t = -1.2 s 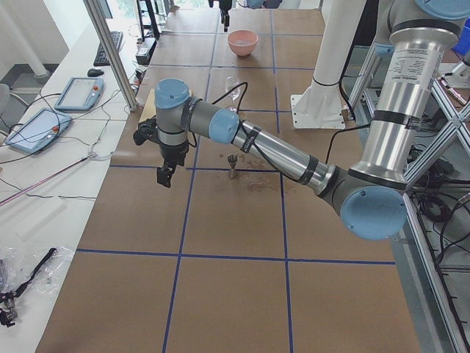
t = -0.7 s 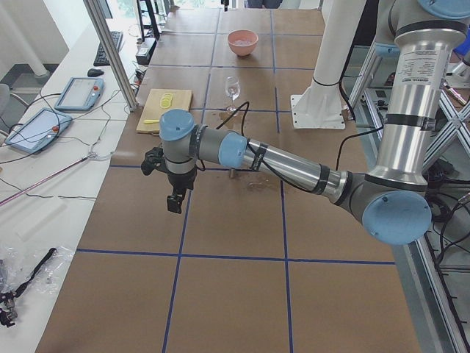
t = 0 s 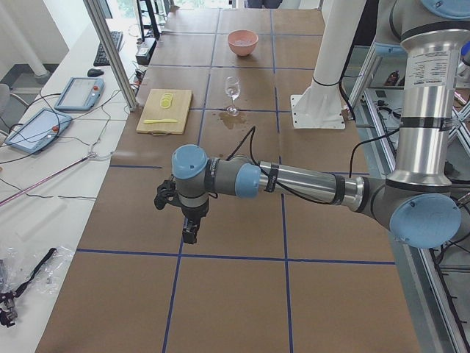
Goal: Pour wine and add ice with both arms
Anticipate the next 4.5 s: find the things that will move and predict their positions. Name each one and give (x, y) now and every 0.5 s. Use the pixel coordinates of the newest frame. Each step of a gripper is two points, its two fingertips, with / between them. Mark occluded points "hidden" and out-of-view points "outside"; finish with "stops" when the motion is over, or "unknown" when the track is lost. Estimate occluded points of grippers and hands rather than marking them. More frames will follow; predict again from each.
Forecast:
robot's left gripper: (193, 240)/(203, 216) (203, 253)/(209, 227) (194, 252)/(200, 225) (190, 250)/(196, 222) (189, 249)/(196, 222) (189, 248)/(194, 221) stops

